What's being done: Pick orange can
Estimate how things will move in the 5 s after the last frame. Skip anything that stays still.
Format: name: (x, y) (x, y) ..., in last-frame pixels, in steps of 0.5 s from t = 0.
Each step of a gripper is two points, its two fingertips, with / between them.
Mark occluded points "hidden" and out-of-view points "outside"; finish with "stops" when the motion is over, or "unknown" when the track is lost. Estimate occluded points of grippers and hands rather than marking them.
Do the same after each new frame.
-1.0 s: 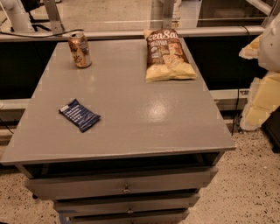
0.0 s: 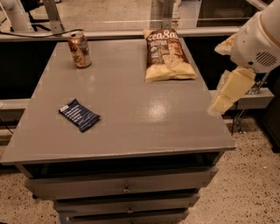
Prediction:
robot gripper: (213, 112)/(216, 49) (176, 98)/(183, 42) (150, 89)/(159, 36) (138, 85)/(151, 34) (116, 74)/(133, 29) (98, 63)/(117, 26) (84, 55)/(104, 24) (73, 55)/(92, 28) (67, 55)/(80, 36) (69, 51)/(76, 41) (71, 49)/(77, 41)

